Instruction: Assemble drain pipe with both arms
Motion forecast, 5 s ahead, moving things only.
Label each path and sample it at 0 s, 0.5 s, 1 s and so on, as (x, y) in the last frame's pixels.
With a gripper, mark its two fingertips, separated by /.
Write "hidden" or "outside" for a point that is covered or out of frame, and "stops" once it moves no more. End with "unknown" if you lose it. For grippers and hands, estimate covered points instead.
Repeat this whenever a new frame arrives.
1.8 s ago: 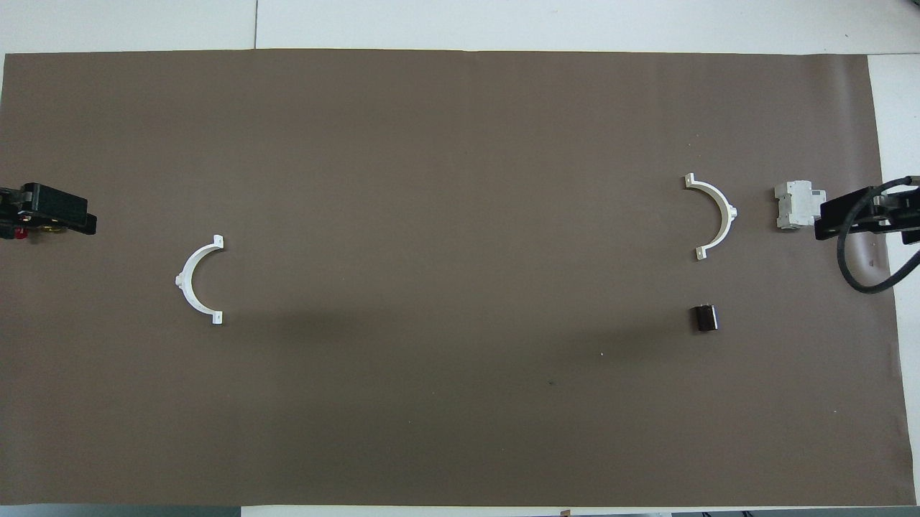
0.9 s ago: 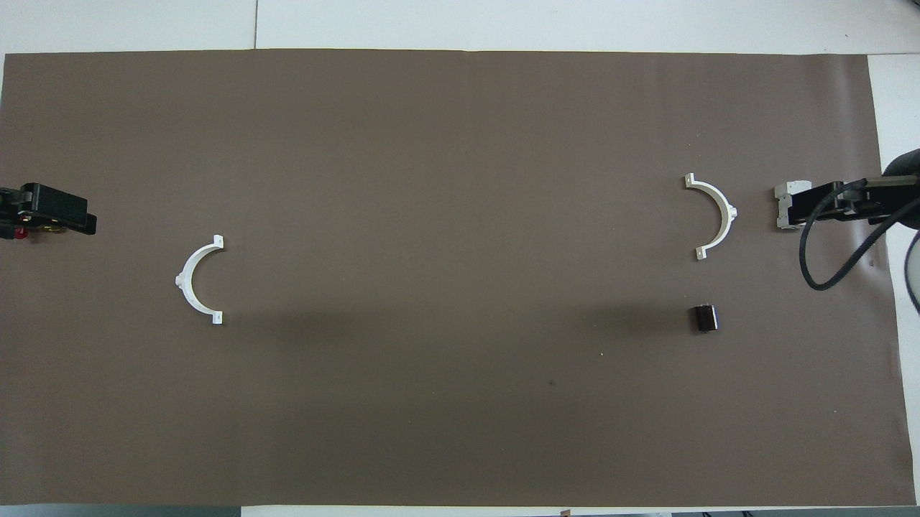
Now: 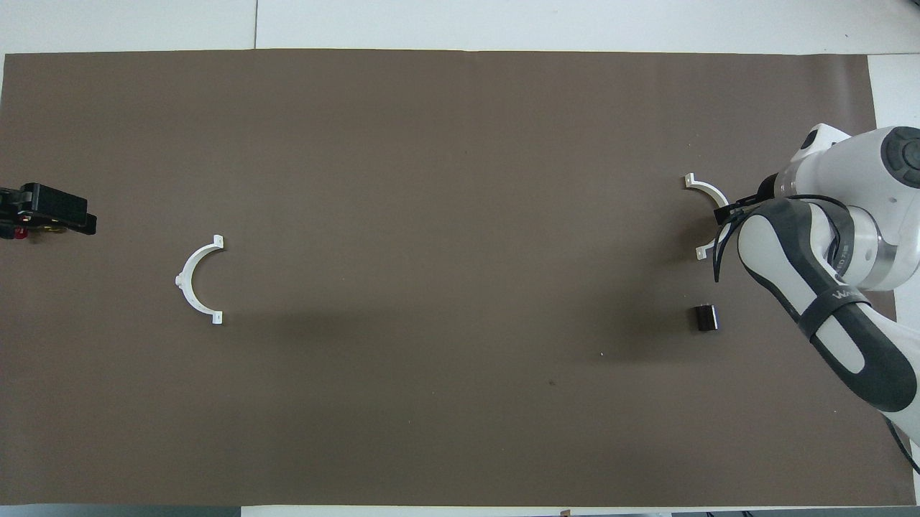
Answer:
white half-ring pipe clamp: (200, 280) (200, 280) (200, 280) (200, 280) (200, 280) (200, 280) (200, 280) (211, 268) (257, 241) (362, 227) (424, 233)
white half-ring pipe clamp: (712, 215) (712, 215) (711, 217) (671, 207) (582, 219) (508, 246) stops
robot's left gripper: (85, 224)/(8, 229) (85, 224)/(8, 229) (81, 232)/(3, 238) (121, 243)/(53, 248) (183, 268)/(127, 268) (212, 273)/(164, 272) (197, 275)/(171, 274) (185, 272)/(174, 272) (238, 231)/(226, 230) (352, 221)/(340, 220) (414, 222)/(403, 221)
robot's right gripper: (757, 205)/(722, 215) (747, 206)/(717, 213) (736, 209)/(719, 213) (721, 199)/(710, 201) (563, 222)/(551, 222) (533, 248)/(522, 247) (541, 247)/(515, 246) (674, 208)/(610, 200) (872, 249)/(791, 240) (874, 242)/(793, 239) (883, 239)/(802, 238)

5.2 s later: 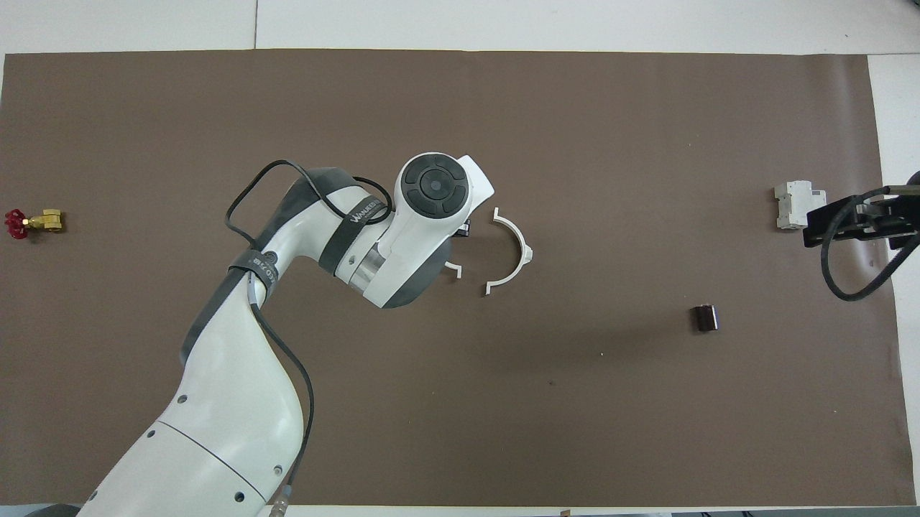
white half-ring pipe clamp: (440, 237) (463, 244) (468, 246) (473, 253) stops
robot's left gripper: (431, 228)/(421, 226) (454, 237)/(443, 235) (458, 238)/(447, 236) (463, 245)/(452, 243) (465, 245)/(450, 242) (480, 236)/(434, 229) (368, 215)/(312, 214) (245, 208)/(182, 211) (150, 214)/(80, 220) (72, 205)/outside (72, 212)/outside

